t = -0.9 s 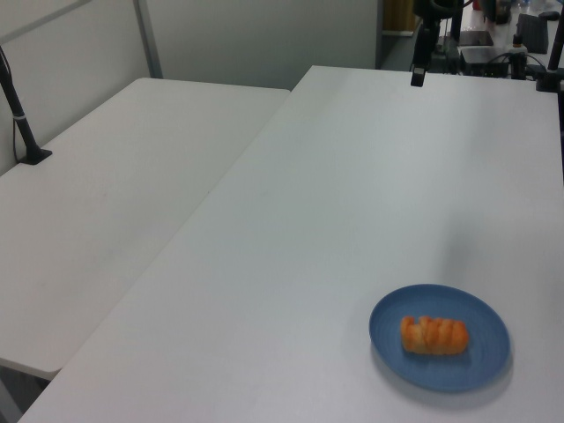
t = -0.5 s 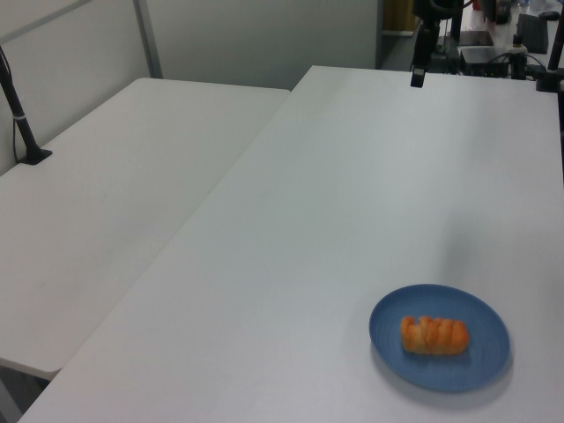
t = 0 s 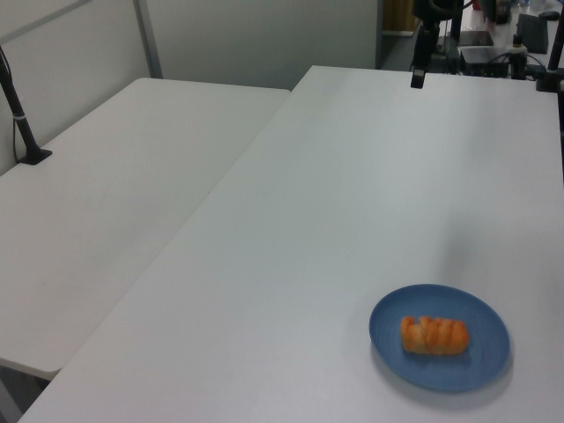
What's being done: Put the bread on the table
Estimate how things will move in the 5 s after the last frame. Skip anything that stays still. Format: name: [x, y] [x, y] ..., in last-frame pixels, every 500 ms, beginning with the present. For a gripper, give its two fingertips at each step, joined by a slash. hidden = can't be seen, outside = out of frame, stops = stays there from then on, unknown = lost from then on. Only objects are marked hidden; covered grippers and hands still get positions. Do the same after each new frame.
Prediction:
golden bread roll: [434, 336] [434, 336] [434, 336] [434, 336] [434, 336] [434, 334] [433, 325] [403, 255] [366, 151] [358, 112] [358, 96]
gripper: [422, 73]/[416, 88] [428, 97]/[427, 114] [442, 139]/[448, 157] [462, 222]/[473, 250] [451, 298]/[459, 335] [438, 322]/[441, 359] [436, 325]/[437, 340] [410, 261]/[410, 274] [368, 150]/[365, 159] [358, 101]/[354, 108] [363, 97]/[358, 103]

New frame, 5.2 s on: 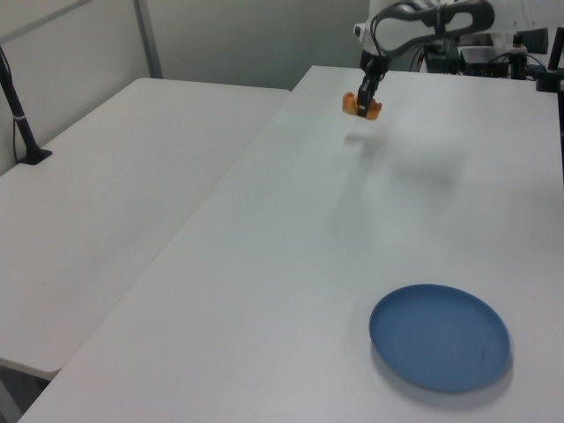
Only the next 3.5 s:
golden bread roll: [361, 106] [362, 118] [358, 121] stops
gripper: [367, 109]/[362, 115] [368, 121]/[364, 129] [365, 113]/[359, 128] [363, 95]/[356, 114] [378, 58]/[367, 75] [410, 42]/[390, 56] [452, 43]/[439, 55] [443, 65]/[433, 79]

